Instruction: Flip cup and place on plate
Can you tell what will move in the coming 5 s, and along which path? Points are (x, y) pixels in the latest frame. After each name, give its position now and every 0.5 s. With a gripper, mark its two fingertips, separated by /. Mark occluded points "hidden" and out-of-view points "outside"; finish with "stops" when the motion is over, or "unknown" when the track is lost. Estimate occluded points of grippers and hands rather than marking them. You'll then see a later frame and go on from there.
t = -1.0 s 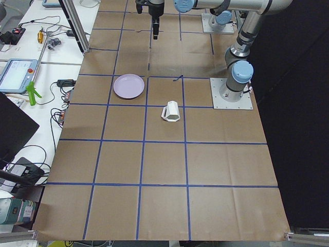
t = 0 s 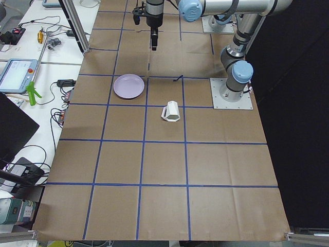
white faceted cup: (171, 112) (171, 112) (171, 112) hidden hidden hidden hidden (170, 110) (167, 107) (158, 94) (146, 82)
robot gripper: (154, 50)/(154, 47) (159, 74)/(159, 70) (163, 95)/(164, 90) (166, 110)/(166, 103) (167, 121)/(167, 114) (166, 120)/(166, 113) (166, 118)/(166, 113) (164, 115)/(164, 112) (162, 111)/(162, 109) (153, 97)/(153, 95) (141, 82)/(142, 81)

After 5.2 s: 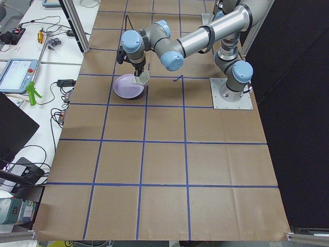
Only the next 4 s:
white faceted cup: (141, 78) (135, 78) (129, 79) (129, 79) (130, 79) (133, 79) stops
robot gripper: (137, 77)/(138, 76) (132, 74)/(134, 74) (127, 72)/(129, 72) (127, 72)/(130, 72) (127, 73)/(131, 70) (126, 72)/(133, 65) (127, 69)/(136, 59) (131, 61)/(139, 50) (141, 50)/(148, 39)

